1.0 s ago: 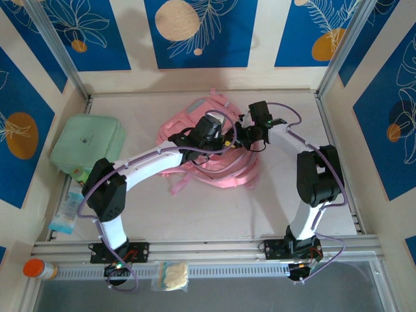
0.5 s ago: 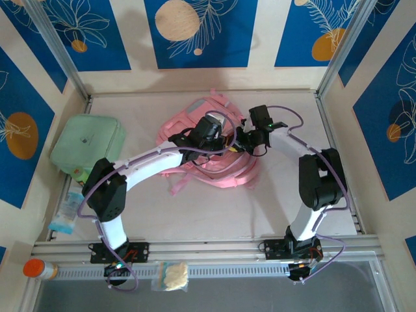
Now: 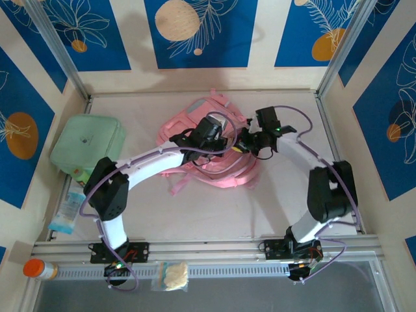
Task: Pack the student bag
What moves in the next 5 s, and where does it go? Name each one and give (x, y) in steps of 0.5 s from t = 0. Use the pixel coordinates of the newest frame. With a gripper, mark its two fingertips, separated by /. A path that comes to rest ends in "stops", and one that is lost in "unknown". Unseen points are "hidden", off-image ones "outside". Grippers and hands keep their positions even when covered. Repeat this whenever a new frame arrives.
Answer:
robot's left gripper: (223, 144)/(223, 144) (216, 147)/(226, 148) (186, 147)/(197, 145) (189, 150)/(197, 147) (190, 151)/(197, 148) (191, 152)/(198, 149) (191, 151)/(198, 148) (191, 151)/(200, 147) (205, 170)/(211, 163) (210, 164)/(212, 161) (202, 162)/(202, 162)
robot's right gripper: (232, 146)/(233, 146) (246, 152)/(248, 153) (219, 171)/(231, 171) (205, 171)/(216, 172) (201, 170)/(209, 173) (205, 171)/(208, 171) (213, 172)/(213, 172) (226, 169)/(226, 169) (226, 172)/(226, 172) (225, 172)/(225, 172) (229, 168)/(229, 168)

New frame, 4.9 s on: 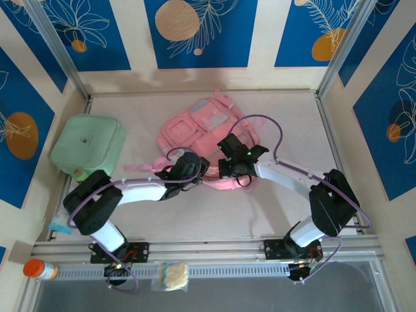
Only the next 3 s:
pink backpack: (210, 144) (203, 147) (200, 148) stops
robot's left gripper: (206, 162)/(206, 162) (184, 159)/(184, 159) (170, 154)/(170, 154) (169, 152)/(169, 152) (141, 145)/(161, 143) (116, 157)/(139, 155) (126, 153)/(148, 155)
robot's right gripper: (228, 170)/(228, 170) (237, 160)/(237, 160) (223, 168)/(223, 168) (225, 162)/(228, 162) (242, 144)/(265, 146) (279, 146)/(302, 152) (263, 148)/(283, 148)

